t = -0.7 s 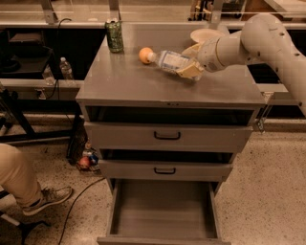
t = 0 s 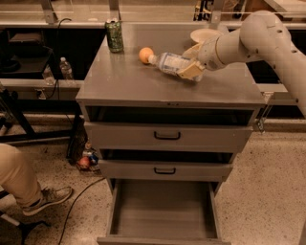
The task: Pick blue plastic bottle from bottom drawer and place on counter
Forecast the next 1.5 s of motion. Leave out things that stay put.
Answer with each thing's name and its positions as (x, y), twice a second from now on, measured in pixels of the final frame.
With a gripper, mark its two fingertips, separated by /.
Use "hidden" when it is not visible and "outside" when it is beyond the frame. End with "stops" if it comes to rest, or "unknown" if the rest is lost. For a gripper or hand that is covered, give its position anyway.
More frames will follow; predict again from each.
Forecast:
clear plastic bottle with blue label: (177, 66) (182, 65) (183, 66) (184, 67)
robot gripper: (179, 74)/(183, 55) (180, 83)/(190, 40) (186, 81)/(200, 29) (191, 76)/(208, 24)

